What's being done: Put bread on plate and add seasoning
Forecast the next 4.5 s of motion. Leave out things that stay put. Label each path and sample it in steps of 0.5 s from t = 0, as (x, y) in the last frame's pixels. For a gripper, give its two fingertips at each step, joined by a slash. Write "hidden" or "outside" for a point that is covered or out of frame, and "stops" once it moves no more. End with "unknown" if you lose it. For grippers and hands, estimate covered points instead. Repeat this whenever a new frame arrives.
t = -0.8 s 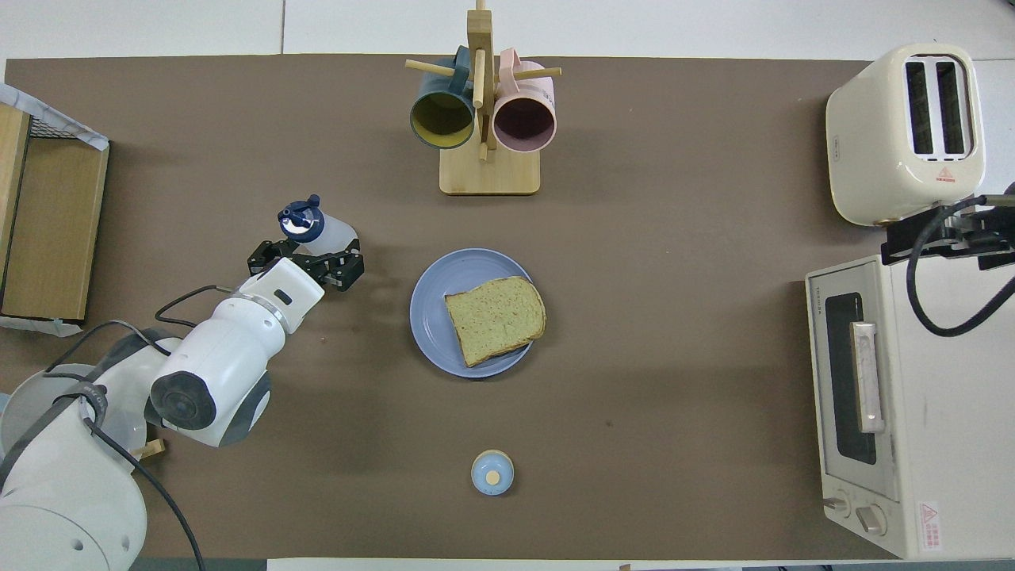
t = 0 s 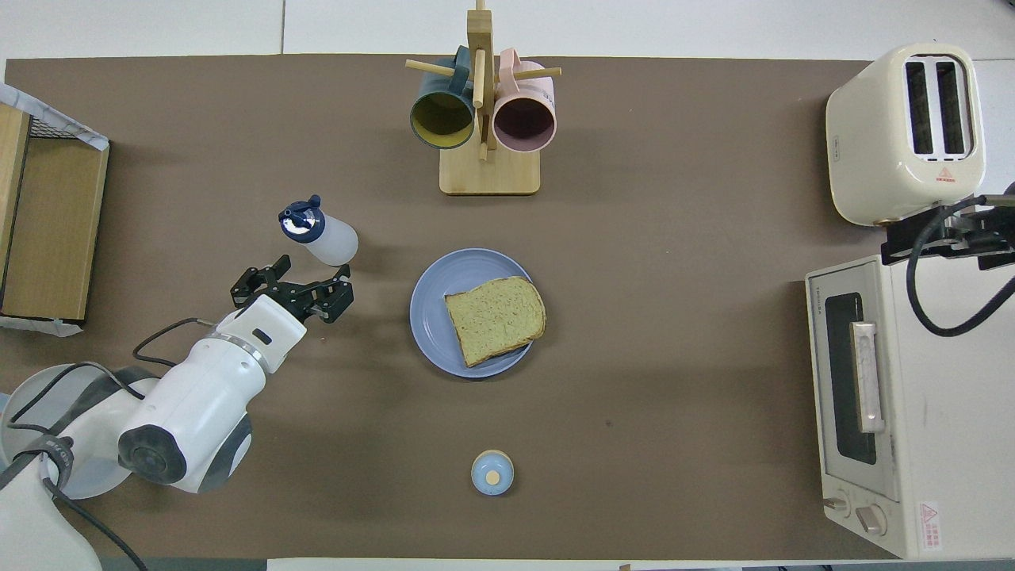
robot's left gripper: (342, 266)/(287, 258) (359, 293)/(300, 282) (376, 321)/(308, 311) (335, 303)/(254, 300) (277, 247)/(191, 248) (231, 230)/(142, 236) (192, 223)/(99, 234) (169, 248)/(76, 255) (165, 261)/(74, 266) (175, 269)/(86, 274)

